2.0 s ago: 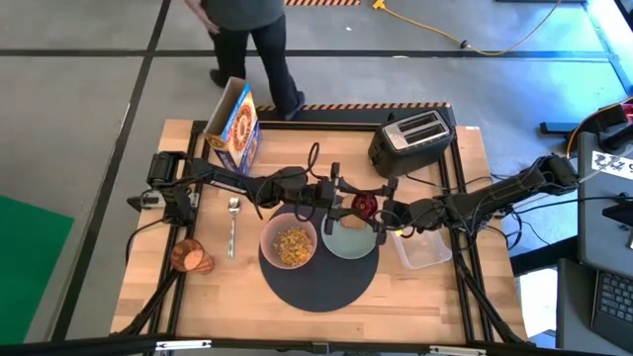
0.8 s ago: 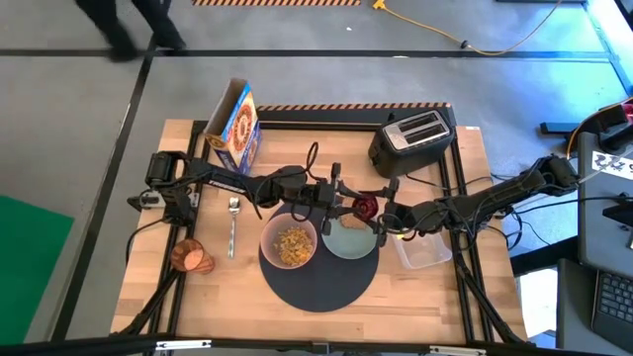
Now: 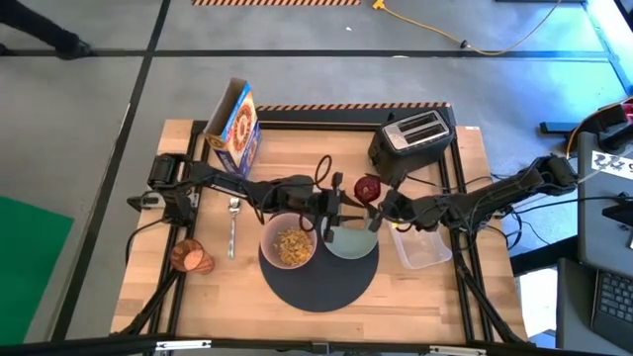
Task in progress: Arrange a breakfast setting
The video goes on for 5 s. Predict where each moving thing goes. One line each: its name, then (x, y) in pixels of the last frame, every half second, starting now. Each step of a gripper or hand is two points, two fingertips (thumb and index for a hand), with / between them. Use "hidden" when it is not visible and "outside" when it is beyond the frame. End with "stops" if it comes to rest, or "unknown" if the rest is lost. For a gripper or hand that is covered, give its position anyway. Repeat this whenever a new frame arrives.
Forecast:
red apple: (367, 189) (367, 188) (366, 194) (366, 195) (366, 195) (366, 195) (366, 195) (360, 200) (354, 205) (348, 215) (342, 225)
robot's left gripper: (365, 209)/(364, 218) (362, 197)/(363, 206) (364, 188)/(365, 197) (365, 191)/(365, 201) (365, 191)/(365, 198) (366, 191)/(366, 196) (366, 196)/(366, 196) (363, 194)/(363, 194) (360, 199)/(360, 199) (347, 220)/(347, 220) (345, 230)/(345, 230)
robot's right gripper: (354, 196)/(364, 177) (355, 197)/(364, 179) (354, 201)/(362, 182) (354, 201)/(362, 182) (354, 201)/(362, 182) (354, 201)/(362, 183) (354, 201)/(362, 182) (351, 208)/(361, 183) (357, 225)/(360, 197) (372, 218)/(373, 190) (371, 215)/(374, 188)

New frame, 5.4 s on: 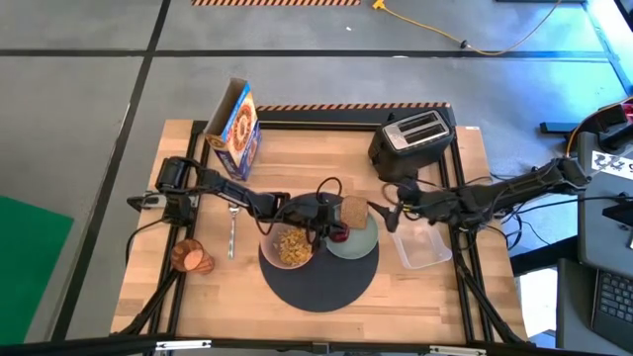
slice of toast: (354, 213) (354, 213) (354, 213) (354, 213) (354, 213) (352, 218) (349, 224) stops
robot's left gripper: (344, 228)/(344, 231) (344, 221)/(344, 230) (344, 212)/(344, 223) (337, 204)/(337, 215) (336, 200)/(338, 211) (336, 200)/(337, 211) (315, 199)/(317, 210) (260, 222)/(266, 230) (228, 226)/(236, 232) (229, 224)/(236, 229) (234, 222)/(242, 227)
robot's right gripper: (367, 201)/(379, 179) (363, 190)/(373, 176) (364, 184)/(365, 184) (366, 182)/(366, 182) (365, 193)/(365, 193) (363, 212)/(363, 212) (364, 194)/(365, 191) (364, 193)/(366, 188) (364, 194)/(368, 185) stops

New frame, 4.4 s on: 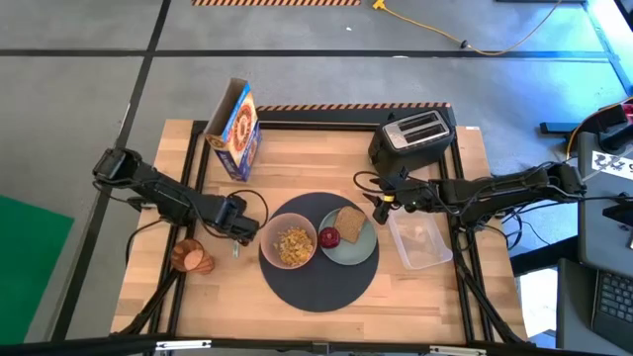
metal spoon: (236, 226) (239, 227) (242, 227) (254, 227) (270, 228) (271, 238) stops
robot's left gripper: (227, 224)/(235, 229) (231, 223)/(239, 228) (232, 226)/(240, 231) (250, 230)/(251, 231) (269, 231)/(270, 232) (271, 242)/(271, 243) (270, 242)/(273, 243) (254, 237)/(261, 241) (237, 220)/(240, 226) (209, 233)/(207, 242) (196, 239)/(194, 249)

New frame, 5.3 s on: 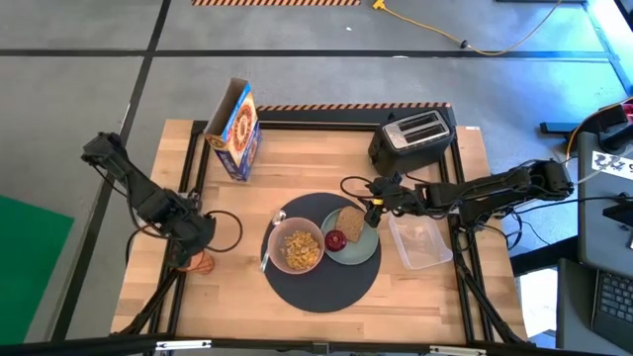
orange translucent cup: (192, 257) (202, 257) (226, 233) (274, 191) (296, 184) (299, 192) (302, 200) stops
robot's left gripper: (196, 237)/(194, 247) (196, 249)/(196, 250) (217, 220)/(217, 220) (260, 180)/(260, 180) (288, 173)/(288, 173) (295, 182)/(295, 183) (296, 185)/(297, 186) (296, 188)/(298, 192) (291, 167)/(295, 175) (291, 165)/(294, 175) (295, 214)/(296, 222)
robot's right gripper: (358, 199)/(365, 187) (357, 198)/(364, 187) (356, 198)/(363, 186) (355, 199)/(362, 187) (359, 190)/(367, 178) (361, 188)/(369, 177) (362, 187)/(370, 175) (362, 187)/(370, 175) (359, 186)/(368, 175) (354, 199)/(356, 184) (362, 212)/(362, 211)

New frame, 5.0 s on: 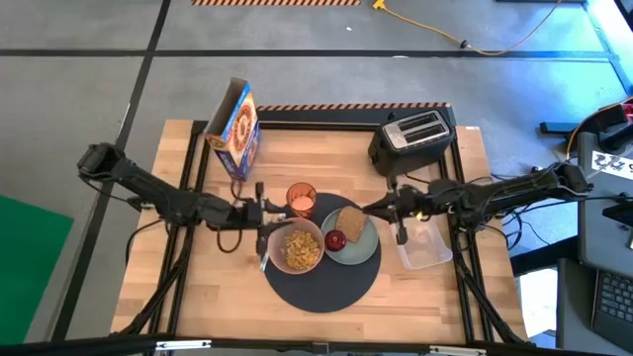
robot's left gripper: (295, 214)/(296, 222) (271, 208)/(271, 210) (259, 200)/(259, 200) (259, 200)/(259, 200) (260, 200)/(260, 200) (252, 199)/(252, 199) stops
robot's right gripper: (362, 212)/(362, 211) (384, 206)/(384, 206) (395, 195)/(395, 195) (398, 197)/(398, 197) (395, 199)/(395, 199) (396, 199)/(396, 199) (394, 201)/(394, 201) (393, 199)/(393, 199) (391, 203)/(391, 203) (391, 211)/(391, 211) (394, 202)/(394, 202)

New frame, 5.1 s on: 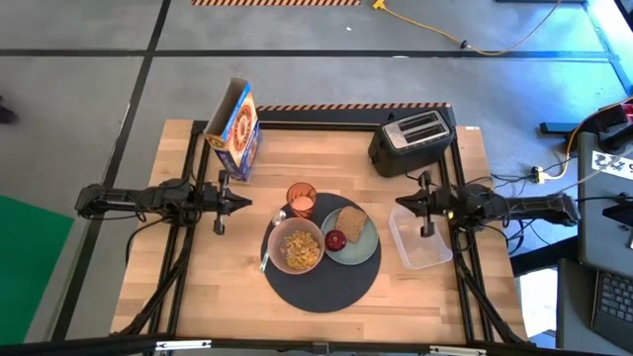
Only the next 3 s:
human hand on the left: outside outside (4, 79)/(2, 87) (131, 74)/(128, 82) (255, 50)/(250, 57) (324, 47)/(318, 52) (384, 45)/(377, 51)
human hand on the right: outside (4, 17)/(6, 24) (90, 11)/(95, 17) (142, 13)/(148, 21) outside outside outside

